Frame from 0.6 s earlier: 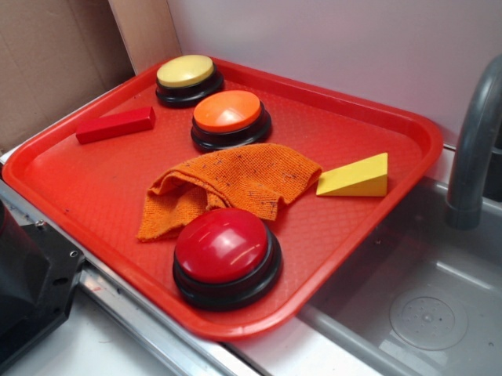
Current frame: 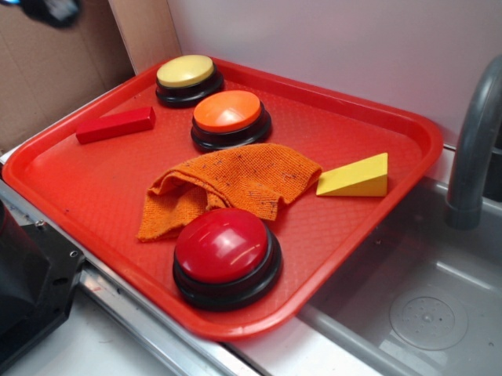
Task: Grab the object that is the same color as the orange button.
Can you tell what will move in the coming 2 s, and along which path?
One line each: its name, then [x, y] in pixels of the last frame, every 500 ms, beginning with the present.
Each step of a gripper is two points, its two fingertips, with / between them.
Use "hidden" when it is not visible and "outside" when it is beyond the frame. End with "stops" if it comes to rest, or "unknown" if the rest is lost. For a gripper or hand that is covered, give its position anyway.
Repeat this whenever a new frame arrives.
robot's right gripper: [26, 9]/[63, 27] [145, 99]/[177, 136] [174, 139]/[212, 172] [202, 175]/[242, 201] [210, 195]/[239, 210]

